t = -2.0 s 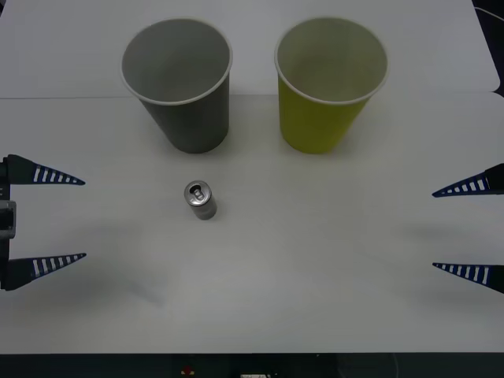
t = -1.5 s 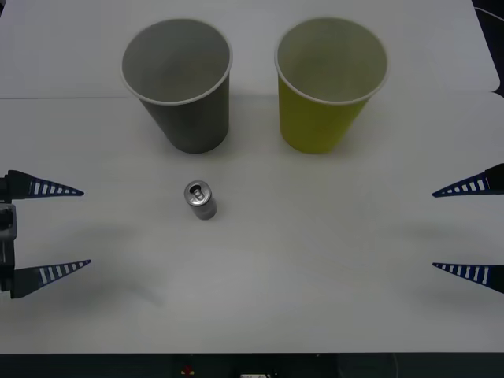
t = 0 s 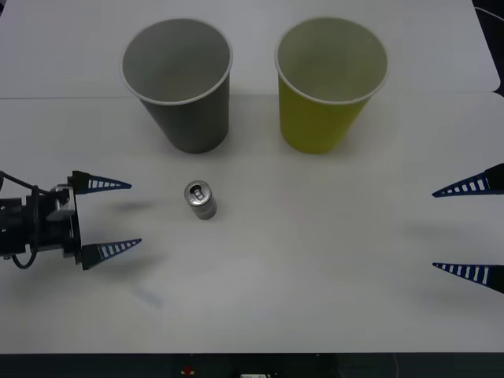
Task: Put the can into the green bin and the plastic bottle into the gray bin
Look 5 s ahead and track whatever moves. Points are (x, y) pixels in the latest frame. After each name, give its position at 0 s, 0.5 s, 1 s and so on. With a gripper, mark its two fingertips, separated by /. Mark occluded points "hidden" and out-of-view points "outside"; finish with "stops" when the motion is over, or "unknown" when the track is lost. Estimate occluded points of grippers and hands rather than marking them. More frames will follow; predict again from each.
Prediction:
small silver and black can: (201, 200) (201, 200) (201, 200) (201, 200) (201, 200) (199, 199) (196, 199) (180, 202) (161, 205) (171, 185) (192, 156)
left gripper: (131, 187)/(142, 239) (146, 178)/(156, 228) (166, 176)/(178, 223) (187, 174)/(200, 219) (201, 175)/(215, 217) (205, 184)/(215, 210) (203, 190)/(210, 206) (188, 192)/(195, 209) (169, 195)/(176, 213) (180, 174)/(188, 194) (203, 146)/(211, 166)

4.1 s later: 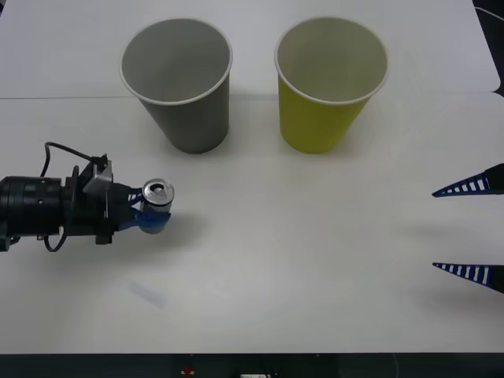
small silver and black can: (156, 206) (177, 177) (197, 148) (220, 105) (258, 49) (303, 30) (323, 36) (332, 60) (320, 97) stops
left gripper: (164, 195)/(171, 214) (187, 167)/(194, 186) (209, 139)/(218, 158) (233, 97)/(242, 116) (269, 43)/(279, 60) (312, 22)/(323, 38) (333, 29)/(344, 45) (343, 24)/(359, 50) (318, 5)/(346, 48) (273, 17)/(302, 67) (225, 70)/(250, 131)

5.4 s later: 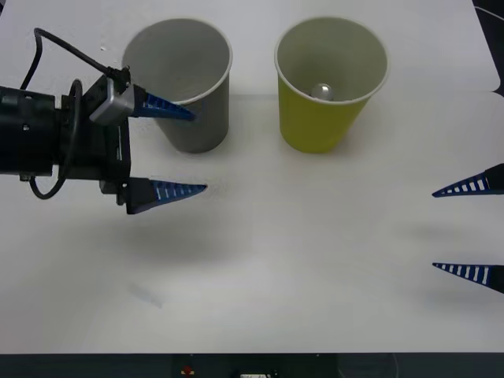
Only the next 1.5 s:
left gripper: (196, 118)/(207, 186) (166, 151)/(166, 225) (131, 168)/(123, 244) (120, 173)/(110, 247)

